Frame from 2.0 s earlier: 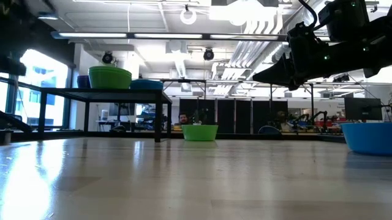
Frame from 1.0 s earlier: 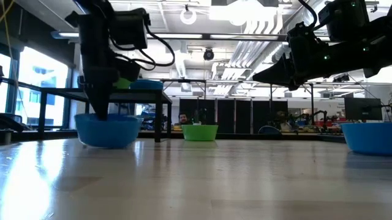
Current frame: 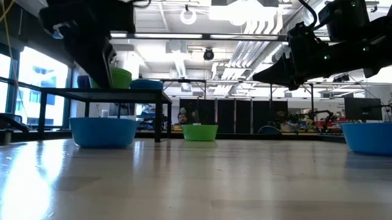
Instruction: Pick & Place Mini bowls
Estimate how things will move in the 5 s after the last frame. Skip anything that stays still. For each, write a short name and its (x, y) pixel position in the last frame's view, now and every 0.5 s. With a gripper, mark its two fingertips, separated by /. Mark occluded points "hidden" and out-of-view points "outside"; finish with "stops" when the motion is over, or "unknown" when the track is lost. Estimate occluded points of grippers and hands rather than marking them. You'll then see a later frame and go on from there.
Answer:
blue mini bowl: (104, 133) (104, 133) (99, 133) (135, 43) (141, 44) (140, 73) (143, 75) (145, 78) (145, 80) (145, 82) (145, 84)
robot's left gripper: (112, 91)/(111, 91) (100, 122)/(94, 125) (93, 142)/(92, 142) (138, 47)/(138, 47) (149, 44)/(149, 44) (147, 75)/(147, 75) (150, 77)/(150, 77) (151, 81)/(151, 81) (146, 80)/(147, 80) (145, 73)/(147, 73) (153, 68)/(153, 68)

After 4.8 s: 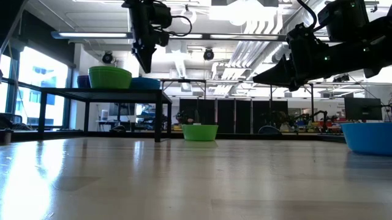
green mini bowl: (200, 133) (200, 133) (200, 133) (200, 133) (200, 133) (199, 132) (197, 132) (196, 131) (191, 119) (181, 110) (168, 120)
robot's left gripper: (147, 73)/(148, 73) (169, 54)/(170, 54) (175, 56)/(175, 56) (146, 63)/(146, 63) (137, 77)/(137, 77) (135, 73)/(135, 73) (136, 73)/(136, 73) (136, 73)/(136, 73) (135, 76)/(135, 76) stops
robot's right gripper: (253, 79)/(253, 79) (254, 80)/(254, 80) (254, 80)/(254, 80) (246, 92)/(247, 92) (221, 97)/(226, 99) (217, 119)/(223, 121) (214, 127)/(219, 128) (211, 130)/(212, 130) (224, 105)/(224, 105) (201, 104)/(201, 104) (186, 117)/(186, 117)

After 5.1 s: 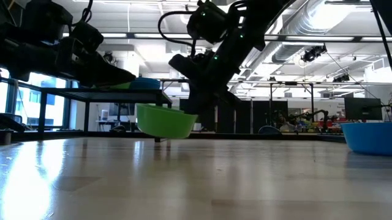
green mini bowl: (166, 122) (166, 134) (166, 134) (167, 134) (167, 134) (163, 134) (156, 96) (136, 50) (119, 52) (114, 65) (111, 72)
robot's left gripper: (135, 77)/(135, 77) (135, 77)/(135, 77) (138, 88)/(138, 88) (139, 99)/(139, 99) (151, 109)/(147, 106) (158, 134)/(155, 134) (150, 115)/(150, 115) (141, 41)/(141, 41) (122, 54)/(122, 54) (116, 74)/(116, 74) (116, 73)/(116, 73)
robot's right gripper: (186, 118)/(186, 118) (184, 114)/(188, 116) (192, 91)/(192, 91) (229, 78)/(229, 78) (238, 79)/(238, 79) (239, 80)/(239, 81) (239, 81)/(239, 82) (239, 83)/(239, 83) (239, 84)/(239, 84) (241, 90)/(241, 90) (241, 91)/(241, 91)

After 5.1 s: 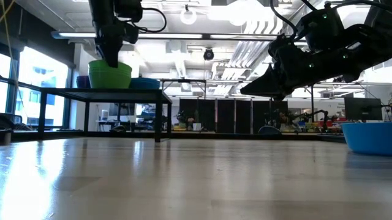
robot's left gripper: (116, 74)/(116, 73) (117, 68)/(118, 65) (114, 69)/(117, 65) (115, 63)/(116, 60) (118, 61)/(118, 61) (113, 69)/(113, 68) (117, 62)/(117, 59) (158, 50)/(158, 49) (165, 69)/(164, 69) (159, 68)/(159, 68) (157, 70)/(157, 70)
robot's right gripper: (241, 91)/(241, 91) (241, 91)/(241, 91) (241, 91)/(241, 91) (241, 91)/(241, 91) (241, 91)/(241, 91) (241, 91)/(241, 91) (241, 91)/(241, 91) (241, 91)/(241, 91) (248, 82)/(248, 82) (302, 81)/(302, 82) (379, 96)/(378, 96)

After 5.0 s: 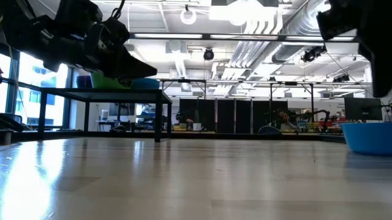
blue mini bowl: (376, 139) (371, 138) (320, 114) (217, 118) (182, 132) (179, 134) (178, 134) (178, 134) (173, 134) (168, 101) (166, 46)
robot's left gripper: (157, 70)/(157, 70) (156, 73)/(156, 73) (157, 74)/(157, 74) (157, 74)/(157, 74) (156, 76)/(156, 76) (153, 85)/(153, 85) (150, 91)/(150, 91) (161, 109)/(158, 106) (163, 137)/(158, 139) (167, 118)/(167, 118) (167, 43)/(167, 43)
robot's right gripper: (379, 96)/(378, 96) (386, 156)/(390, 153) (332, 128)/(332, 128) (207, 120)/(207, 120) (181, 142)/(180, 141) (202, 94)/(201, 93) (235, 85)/(235, 85) (246, 80)/(246, 80) stops

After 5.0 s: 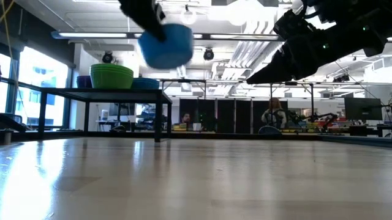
blue mini bowl: (166, 46) (152, 37) (142, 68) (144, 77) (143, 79) stops
robot's left gripper: (167, 43)/(167, 43) (157, 33)/(157, 33) (150, 64)/(150, 64) (149, 76)/(149, 76) (144, 77)/(146, 76) (147, 69)/(148, 68) (149, 71)/(149, 71) (162, 56)/(162, 56) (161, 56)/(161, 56) (153, 60)/(153, 60) (153, 61)/(153, 61)
robot's right gripper: (247, 81)/(247, 81) (247, 80)/(247, 80) (247, 80)/(247, 80) (247, 81)/(247, 81) (247, 81)/(247, 81) (247, 81)/(247, 81) (247, 81)/(247, 81) (247, 81)/(247, 81) (248, 79)/(249, 79) (285, 75)/(284, 79) outside/(387, 95)

